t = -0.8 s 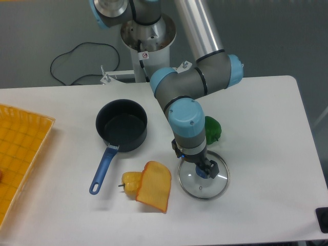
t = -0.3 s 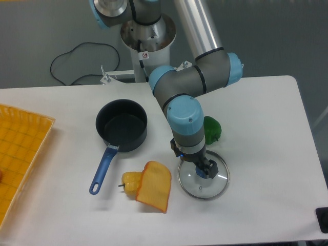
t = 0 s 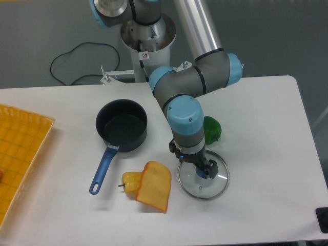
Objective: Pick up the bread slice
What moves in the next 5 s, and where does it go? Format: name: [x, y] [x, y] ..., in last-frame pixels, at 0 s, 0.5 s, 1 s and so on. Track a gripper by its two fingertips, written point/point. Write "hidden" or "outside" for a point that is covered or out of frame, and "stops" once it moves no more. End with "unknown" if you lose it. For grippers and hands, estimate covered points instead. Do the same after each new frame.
gripper: [207, 175]/[184, 159] [203, 181]/[176, 173] [189, 187]/[162, 180] [174, 190]/[147, 182] [170, 182]/[143, 173] [163, 182]/[136, 173] [157, 175]/[132, 164] [158, 175]/[135, 161] [158, 174]/[136, 161] [154, 172]/[140, 163] [149, 169]/[147, 168]

